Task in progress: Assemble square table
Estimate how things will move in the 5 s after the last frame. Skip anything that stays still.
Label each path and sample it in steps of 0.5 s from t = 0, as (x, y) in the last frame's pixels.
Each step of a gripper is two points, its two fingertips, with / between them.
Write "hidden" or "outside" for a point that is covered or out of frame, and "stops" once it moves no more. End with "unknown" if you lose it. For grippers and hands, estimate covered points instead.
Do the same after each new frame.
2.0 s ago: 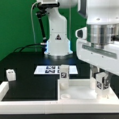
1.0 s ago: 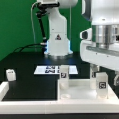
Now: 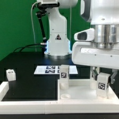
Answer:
gripper: (99, 81)/(109, 82) (99, 80)/(106, 83) (103, 81)/(105, 83) (98, 80)/(112, 84) (95, 81)/(115, 84) (97, 83)/(115, 84) (100, 83)/(109, 85) (103, 84)/(106, 86) (101, 83)/(109, 87) (95, 83)/(113, 87) (93, 84)/(112, 85)

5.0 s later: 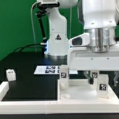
white table leg: (103, 87) (102, 87) (103, 87) (103, 87) (102, 87) (102, 87) (101, 87) (99, 87) (101, 87) (101, 87) (103, 87)
gripper: (93, 84)/(112, 85) (97, 84)/(106, 85) (100, 83)/(102, 86) (101, 82)/(103, 87) (97, 81)/(112, 87) (94, 83)/(115, 86) (100, 84)/(109, 85) (98, 83)/(102, 86) (103, 83)/(102, 87) (105, 82)/(105, 88) (101, 83)/(112, 89)

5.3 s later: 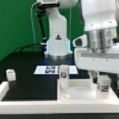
white table leg: (103, 87) (103, 87) (103, 87) (103, 87) (102, 87) (102, 87) (102, 87) (100, 87) (99, 87) (100, 87) (101, 87)
gripper: (98, 83)/(116, 87) (98, 85)/(114, 87) (97, 86)/(103, 88) (97, 85)/(98, 88) (99, 84)/(97, 88) (96, 82)/(104, 89) (94, 84)/(112, 88) (99, 85)/(107, 87) (100, 85)/(105, 88) (106, 86)/(105, 90) (106, 86)/(104, 90)

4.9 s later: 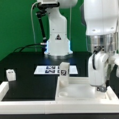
gripper: (106, 86)/(105, 90) (106, 85)/(104, 91) (101, 69)/(99, 75) (97, 68)/(95, 74) (85, 67)/(85, 73) (64, 60)/(70, 63) (60, 61)/(73, 63) (35, 62)/(51, 62) (25, 64)/(42, 62) (19, 67)/(35, 64) (3, 70)/(17, 67)

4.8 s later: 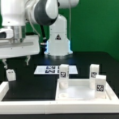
white table leg: (11, 75) (11, 75) (11, 75) (11, 75) (11, 75) (11, 75) (10, 75) (10, 75) (10, 75) (11, 67) (16, 57)
gripper: (7, 69)/(22, 66) (4, 70)/(19, 68) (11, 79)/(27, 75) (5, 75)/(20, 71) (1, 74)/(17, 70) (1, 76)/(17, 73) (5, 75)/(12, 73) (5, 75)/(12, 73) (5, 75)/(12, 73) (7, 60)/(14, 59) (7, 58)/(15, 57)

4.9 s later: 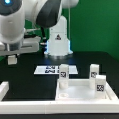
white table leg: (13, 59) (30, 49) (28, 57) (51, 59) (57, 66) (57, 76) (62, 75) (63, 78) (64, 81) (64, 84) (62, 85)
gripper: (7, 57)/(15, 56) (24, 44)/(32, 44) (21, 44)/(30, 45) (56, 46)/(66, 47) (55, 49)/(64, 49) (52, 63)/(61, 65) (60, 62)/(69, 64) (59, 67)/(68, 69) (61, 69)/(70, 70) (60, 69)/(71, 71) (55, 68)/(76, 71)

